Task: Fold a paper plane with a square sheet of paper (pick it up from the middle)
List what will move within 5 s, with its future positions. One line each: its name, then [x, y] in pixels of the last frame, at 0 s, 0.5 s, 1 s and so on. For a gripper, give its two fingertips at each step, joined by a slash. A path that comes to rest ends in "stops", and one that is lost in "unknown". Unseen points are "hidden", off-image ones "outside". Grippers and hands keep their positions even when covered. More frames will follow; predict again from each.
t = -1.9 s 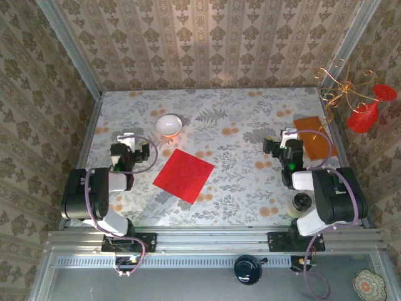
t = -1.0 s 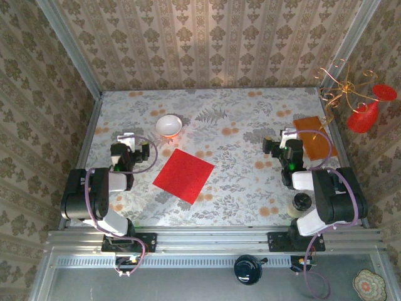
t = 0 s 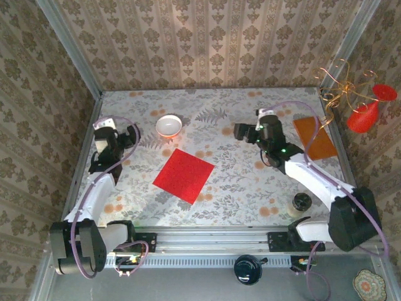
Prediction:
red square sheet of paper: [184, 176] [184, 176] [186, 172] [218, 167] [227, 169] [228, 171] [227, 170] [223, 167] [219, 168] [213, 163] [212, 142]
robot's left gripper: [111, 135]/[132, 127] [116, 143]/[136, 134] [116, 143]/[136, 134] [129, 146]/[148, 138] [171, 158]/[190, 154] [206, 163]/[221, 159] [214, 164]/[228, 160] [213, 163]/[227, 158] [212, 163]/[223, 160] [208, 154]/[212, 153] [206, 132]/[209, 130]
robot's right gripper: [240, 125]/[262, 126] [192, 151]/[211, 142] [188, 158]/[204, 146] [232, 152]/[252, 152] [240, 159]/[260, 164] [241, 165]/[249, 168] [241, 166]/[249, 169] [234, 164]/[240, 166] [228, 165]/[234, 168] [238, 149]/[248, 155] [223, 137]/[231, 142]

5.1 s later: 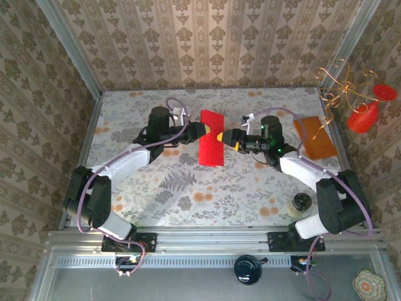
red square sheet of paper: [212, 138] [209, 139] [208, 142] [208, 151] [207, 160] [210, 167] stops
robot's left gripper: [207, 131]/[210, 130] [203, 132]/[205, 130] [202, 137]/[204, 135] [187, 142]/[196, 134] [169, 148]/[182, 137] [179, 162]/[192, 155] [192, 173]/[204, 169] [199, 169]/[209, 166] [201, 169]/[209, 166] [200, 170]/[207, 168] [200, 171]/[206, 169]
robot's right gripper: [218, 137]/[225, 141] [214, 136]/[218, 139] [216, 138]/[217, 139] [223, 138]/[223, 138] [209, 139]/[210, 139] [210, 161]/[210, 162] [215, 166]/[216, 166] [220, 167]/[221, 167] [220, 165]/[221, 165] [228, 157]/[232, 159] [228, 156]/[232, 157]

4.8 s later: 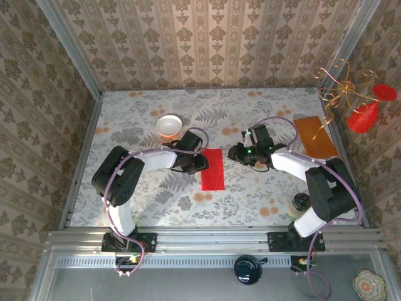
robot's left gripper: [200, 171]/[206, 169] [200, 171]/[207, 169] [200, 172]/[207, 170] [200, 172]/[207, 170] [200, 170]/[207, 168] [205, 155]/[210, 154] [214, 169]/[215, 169] [208, 171]/[208, 170] [199, 164]/[200, 164] [206, 163]/[206, 163] [203, 157]/[203, 157]
robot's right gripper: [229, 155]/[232, 156] [226, 159]/[229, 161] [219, 166]/[221, 167] [217, 168]/[219, 169] [219, 170]/[220, 170] stops

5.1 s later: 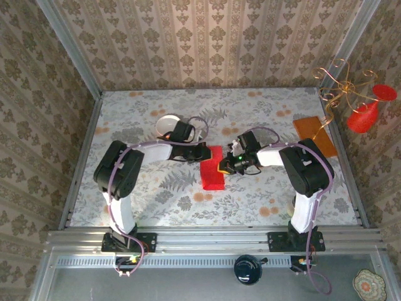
red square sheet of paper: [212, 168] [212, 168] [212, 168] [212, 169] [212, 169] [212, 169] [212, 169] [212, 169] [205, 169] [201, 170] [198, 170]
robot's left gripper: [211, 157]/[211, 157] [196, 157]/[197, 156] [210, 155]/[210, 155] [199, 152]/[199, 152] [206, 147]/[207, 147] [204, 151]/[205, 151] [198, 142]/[199, 142] [212, 161]/[212, 161] [205, 175]/[205, 175] [196, 174]/[196, 174] [195, 176]/[195, 176]

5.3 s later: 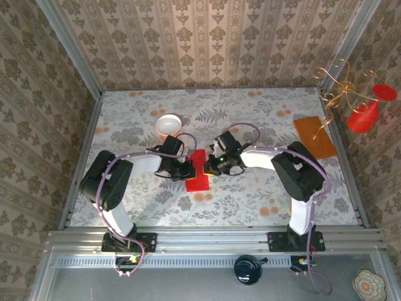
robot's left gripper: [195, 177]/[195, 176] [195, 176]/[195, 176] [196, 176]/[197, 176] [192, 181]/[193, 181] [191, 182]/[192, 182] [191, 183]/[192, 183] [192, 181]/[193, 180] [193, 180]/[194, 179] [192, 180]/[193, 180] [189, 178]/[190, 178] [193, 185]/[193, 185]

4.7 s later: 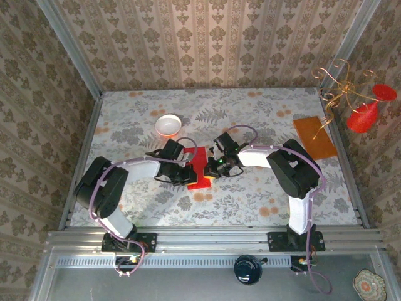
red square sheet of paper: [197, 168] [197, 168] [210, 165] stops
robot's left gripper: [196, 181]/[197, 181] [186, 189]/[187, 189] [187, 172]/[190, 170] [203, 164]/[208, 161] [209, 169]/[211, 168] [206, 182]/[208, 181] [195, 178]/[200, 176] [200, 154]/[207, 150] [205, 159]/[210, 157] [205, 164]/[209, 162] [205, 165]/[209, 162]
robot's right gripper: [207, 176]/[207, 176] [207, 176]/[208, 176] [219, 172]/[220, 172] [219, 164]/[223, 166] [219, 167]/[220, 168] [218, 168]/[219, 168] [217, 162]/[220, 163] [229, 151]/[239, 156] [227, 162]/[235, 167] [222, 171]/[228, 175] [220, 175]/[224, 178]

